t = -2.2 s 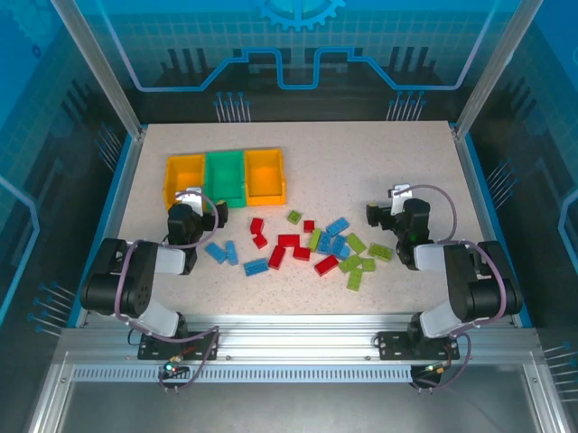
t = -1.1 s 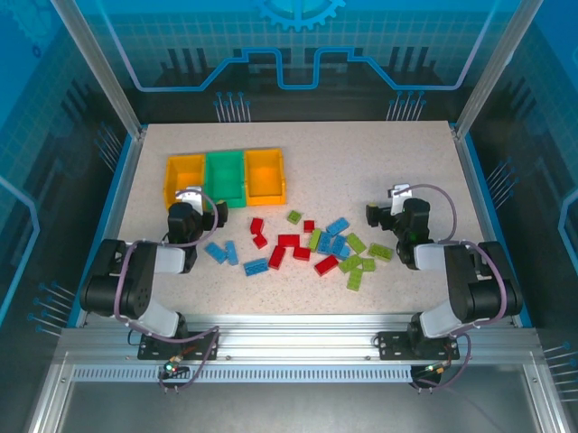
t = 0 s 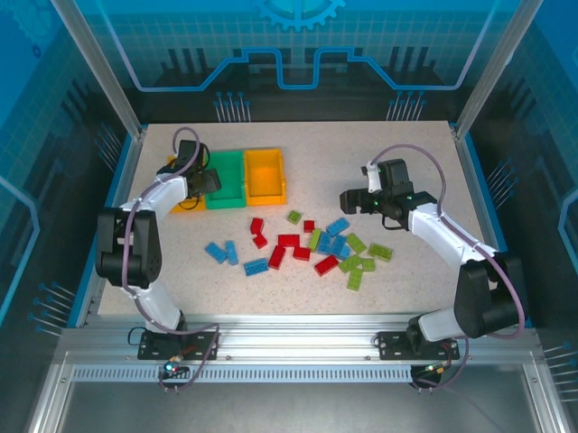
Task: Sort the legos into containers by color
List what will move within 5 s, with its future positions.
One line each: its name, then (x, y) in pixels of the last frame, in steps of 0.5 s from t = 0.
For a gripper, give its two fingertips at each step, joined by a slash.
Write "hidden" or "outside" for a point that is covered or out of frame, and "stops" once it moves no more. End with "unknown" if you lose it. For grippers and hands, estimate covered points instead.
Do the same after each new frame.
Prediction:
joined yellow and green bins: (225, 179) (232, 177) (265, 175) (295, 174) (298, 175) (301, 176) stops
long green brick: (380, 252) (380, 252) (380, 252) (380, 252) (380, 252) (380, 252) (380, 250) (367, 213) (350, 175) (339, 177) (338, 179)
robot's left gripper: (191, 190)/(211, 183) (209, 189)/(217, 187) (255, 182)/(263, 181) (272, 185)/(282, 183) (276, 188)/(290, 186) (266, 194)/(284, 191) (256, 205)/(275, 202) (243, 221)/(264, 218) (240, 228)/(263, 225) (247, 227)/(265, 226) (254, 226)/(263, 225)
robot's right gripper: (345, 200)/(373, 197) (354, 214)/(382, 211) (358, 227)/(385, 227) (369, 237)/(396, 242) (367, 245)/(394, 253) (368, 249)/(391, 256) (370, 246)/(390, 252) (352, 186)/(370, 192) (340, 168)/(356, 175) (333, 166)/(353, 174) (349, 163)/(368, 167)

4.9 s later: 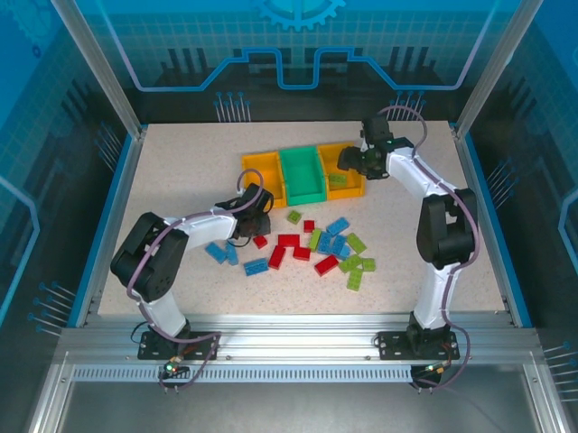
joined yellow and green bins: (303, 175) (307, 172) (311, 172) (310, 184) (303, 188) stops
long green brick: (338, 180) (341, 179) (343, 180) (344, 190) (339, 195) stops
small green brick: (368, 264) (368, 264) (368, 264) (368, 264) (368, 264) (368, 264) hidden hidden hidden hidden (335, 189)
small green brick: (294, 216) (294, 216) (294, 217) (294, 219) (286, 221) stops
robot's left gripper: (253, 226)/(262, 225) (254, 222)/(263, 221) (256, 205)/(266, 204) (262, 185)/(272, 183) (256, 192)/(274, 189) (253, 200)/(282, 196) (240, 217)/(270, 211) (233, 224)/(263, 218) (238, 229)/(269, 226) (243, 238)/(273, 241) (249, 240)/(277, 237)
robot's right gripper: (343, 165)/(365, 170) (361, 179)/(372, 180) (365, 183)/(368, 184) (366, 194)/(370, 194) (356, 196)/(377, 199) (358, 251)/(376, 251) (362, 263)/(378, 263) (365, 266)/(374, 266) (348, 205)/(357, 206) (332, 183)/(344, 184) (331, 184)/(349, 185)

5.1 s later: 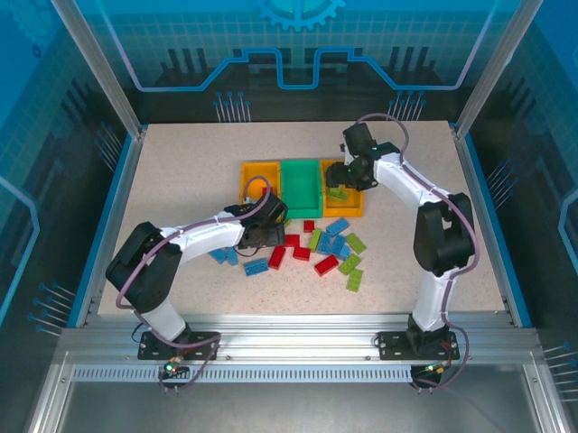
long blue brick: (231, 253) (231, 253) (231, 253) (231, 253) (231, 253) (231, 253) (231, 253) (231, 253) (232, 252) (236, 248) (250, 222)
robot's left gripper: (251, 240)/(276, 237) (246, 244)/(270, 238) (252, 245)/(267, 241) (256, 241)/(265, 239) (259, 195)/(268, 193) (253, 192)/(267, 190) (220, 213)/(249, 208) (219, 245)/(243, 241) (223, 248)/(243, 244) (231, 246)/(239, 244) (242, 215)/(250, 213)
robot's right gripper: (332, 182)/(351, 183) (345, 187)/(365, 188) (359, 208)/(382, 209) (364, 225)/(386, 226) (363, 234)/(385, 235) (364, 234)/(386, 235) (365, 239)/(388, 240) (366, 237)/(390, 238) (370, 236)/(394, 238) (368, 249)/(392, 254) (354, 273)/(379, 278)

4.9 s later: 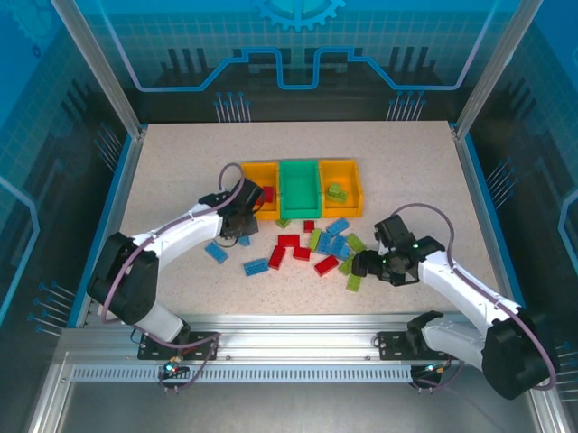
long blue brick: (242, 234) (281, 186) (303, 187) hidden (303, 185) stops
long green brick: (355, 280) (355, 280) (355, 280) (355, 280) (356, 280) (361, 280) hidden hidden (341, 191) (342, 196) (343, 202)
robot's left gripper: (237, 229)/(245, 227) (278, 176)/(287, 175) (287, 183)/(303, 182) (276, 192)/(296, 192) (254, 212)/(276, 212) (239, 223)/(262, 222) (227, 236)/(252, 233) (199, 252)/(228, 238) (205, 266)/(230, 247) (206, 267)/(223, 254) (216, 249)/(224, 244)
robot's right gripper: (357, 269)/(382, 275) (350, 280)/(374, 285) (349, 283)/(371, 287) (348, 282)/(370, 286) (345, 279)/(366, 283) (357, 281)/(366, 282) (354, 235)/(362, 236) (341, 189)/(348, 188) (332, 187)/(345, 185) (335, 194)/(358, 192) (351, 235)/(374, 236)

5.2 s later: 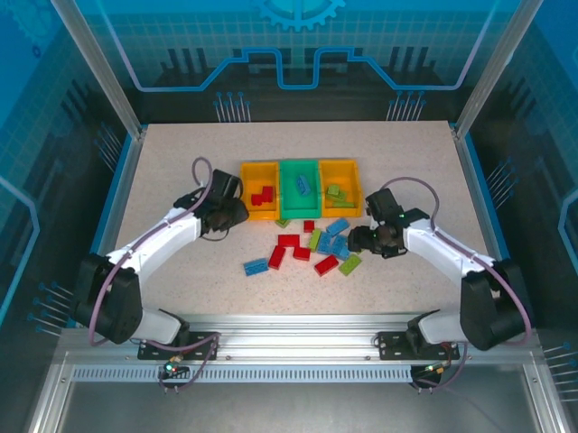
long green brick: (350, 264) (351, 265) (352, 265) (354, 265) (358, 266) (359, 266) (364, 268) (362, 250) (359, 234) (343, 188) (346, 191)
robot's left gripper: (231, 218)/(241, 213) (277, 182)/(288, 181) (285, 181)/(298, 181) (280, 184)/(300, 183) (272, 187)/(293, 186) (268, 191)/(291, 190) (257, 200)/(281, 199) (246, 208)/(271, 207) (233, 246)/(258, 240) (239, 265)/(267, 254) (240, 272)/(268, 262)
robot's right gripper: (354, 245)/(378, 247) (354, 262)/(376, 267) (347, 263)/(368, 269) (355, 265)/(367, 267) (357, 264)/(376, 269) (351, 263)/(370, 270) (358, 267)/(369, 270) (361, 267)/(369, 269) (344, 204)/(352, 204) (340, 186)/(347, 185) (331, 187)/(350, 185)

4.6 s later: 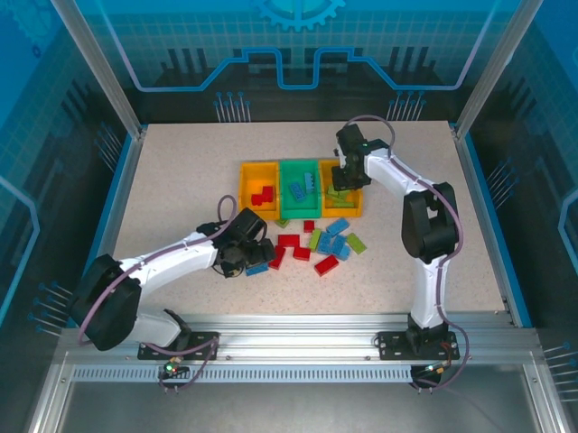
long blue brick: (256, 267) (256, 267) (256, 266) (273, 238) (290, 209) (304, 185) stops
robot's left gripper: (239, 267)/(268, 257) (241, 273)/(268, 262) (247, 272)/(266, 264) (244, 264)/(264, 257) (280, 200)/(301, 196) (290, 184)/(310, 181) (290, 184)/(318, 180) (285, 188)/(314, 183) (271, 194)/(300, 187) (266, 199)/(295, 192) (264, 222)/(293, 216)
robot's right gripper: (339, 186)/(347, 185) (330, 186)/(351, 184) (338, 180)/(361, 180) (349, 192)/(372, 193) (345, 217)/(367, 217) (344, 233)/(365, 234) (353, 244)/(371, 243) (352, 249)/(370, 241) (353, 252)/(368, 243) (356, 246)/(363, 242) (346, 207)/(353, 205)

